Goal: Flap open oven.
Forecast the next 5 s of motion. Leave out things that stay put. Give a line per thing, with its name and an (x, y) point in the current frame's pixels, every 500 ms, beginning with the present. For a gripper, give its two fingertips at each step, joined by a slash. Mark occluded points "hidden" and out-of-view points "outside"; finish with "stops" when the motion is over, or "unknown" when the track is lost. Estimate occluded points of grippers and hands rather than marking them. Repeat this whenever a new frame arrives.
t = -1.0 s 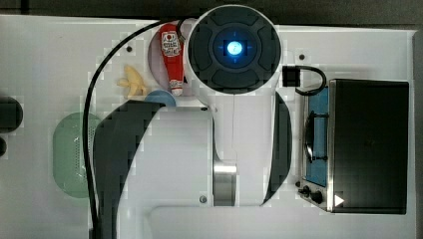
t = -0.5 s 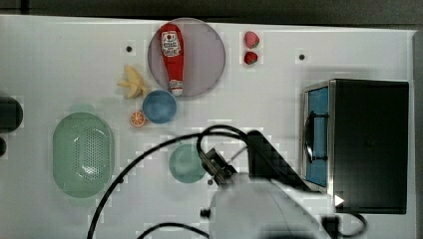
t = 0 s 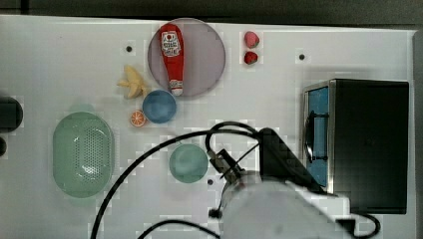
blue oven door with black handle: (317, 136) (317, 136) (317, 136) (317, 136) (317, 136) (317, 136) (317, 136) (308, 136) (297, 135) (288, 135) (281, 134)
gripper: (248, 189)/(232, 170) (254, 173)/(245, 162) (295, 162)/(284, 154) (324, 140)/(313, 136) (334, 148)/(321, 146) (328, 144)/(317, 143) (326, 139)/(314, 138) (310, 135)/(300, 135) (290, 132)/(280, 133) (271, 136)/(262, 136) (258, 141)/(250, 142)

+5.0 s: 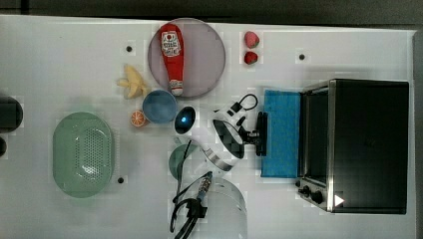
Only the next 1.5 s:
gripper: (258, 140)/(250, 141) (253, 139)/(245, 139) (232, 121)/(223, 116) (241, 98)/(232, 90)

